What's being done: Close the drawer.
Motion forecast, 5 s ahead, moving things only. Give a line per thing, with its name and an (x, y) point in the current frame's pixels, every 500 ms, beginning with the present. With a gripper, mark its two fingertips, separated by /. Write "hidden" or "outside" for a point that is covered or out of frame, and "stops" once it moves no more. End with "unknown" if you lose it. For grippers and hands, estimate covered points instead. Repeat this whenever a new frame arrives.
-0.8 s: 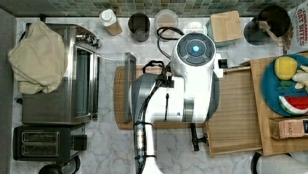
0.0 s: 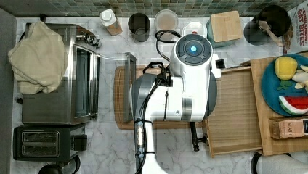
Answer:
wooden drawer with black handle: (230, 112) (230, 112) (230, 112) (230, 112) (230, 112) (230, 112) (237, 111) (250, 109) (266, 107) (279, 105) (280, 105)
gripper: (184, 85)/(180, 82) (179, 88)/(175, 86) (171, 87)/(167, 86) (171, 106)/(167, 106) (179, 116)/(176, 117) (188, 118)/(184, 118) (198, 118)/(194, 118) (210, 116)/(206, 116) (233, 114)/(229, 114) (240, 112)/(236, 112) (240, 112)/(236, 112)

